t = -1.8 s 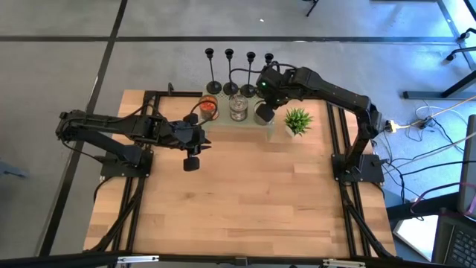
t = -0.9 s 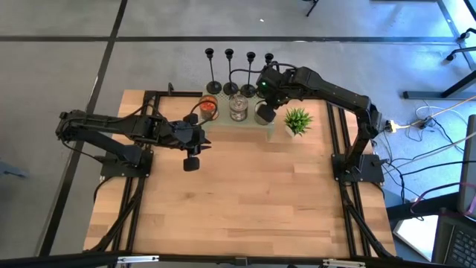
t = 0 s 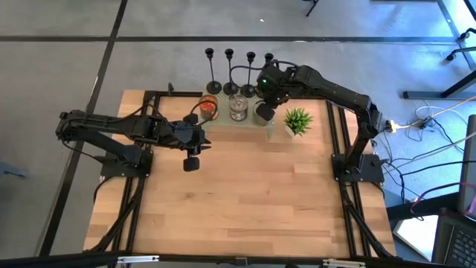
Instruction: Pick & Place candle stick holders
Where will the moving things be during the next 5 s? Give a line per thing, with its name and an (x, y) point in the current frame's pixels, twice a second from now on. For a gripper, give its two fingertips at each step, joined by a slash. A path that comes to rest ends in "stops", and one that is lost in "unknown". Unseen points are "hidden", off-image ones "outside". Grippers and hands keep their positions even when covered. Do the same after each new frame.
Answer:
robot's left gripper: (211, 144)/(211, 147) (211, 144)/(211, 147) (211, 144)/(211, 147) (211, 144)/(211, 147) (201, 144)/(202, 147) (179, 142)/(179, 145) (176, 144)/(176, 147) (185, 151)/(185, 154) stops
robot's right gripper: (267, 101)/(268, 100) (266, 104)/(268, 102) (275, 118)/(276, 116) (280, 130)/(280, 130) (287, 141)/(287, 141) (283, 153)/(283, 153) (288, 163)/(288, 163) stops

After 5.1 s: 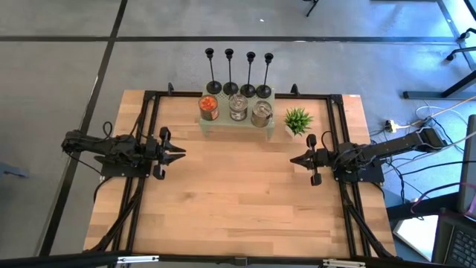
robot's right gripper: (290, 161)/(290, 161) (290, 161)/(290, 161) (290, 161)/(290, 161) (290, 161)/(290, 161) (290, 161)/(290, 161) (290, 161)/(290, 161) (291, 160)/(291, 160) (300, 153)/(300, 153) stops

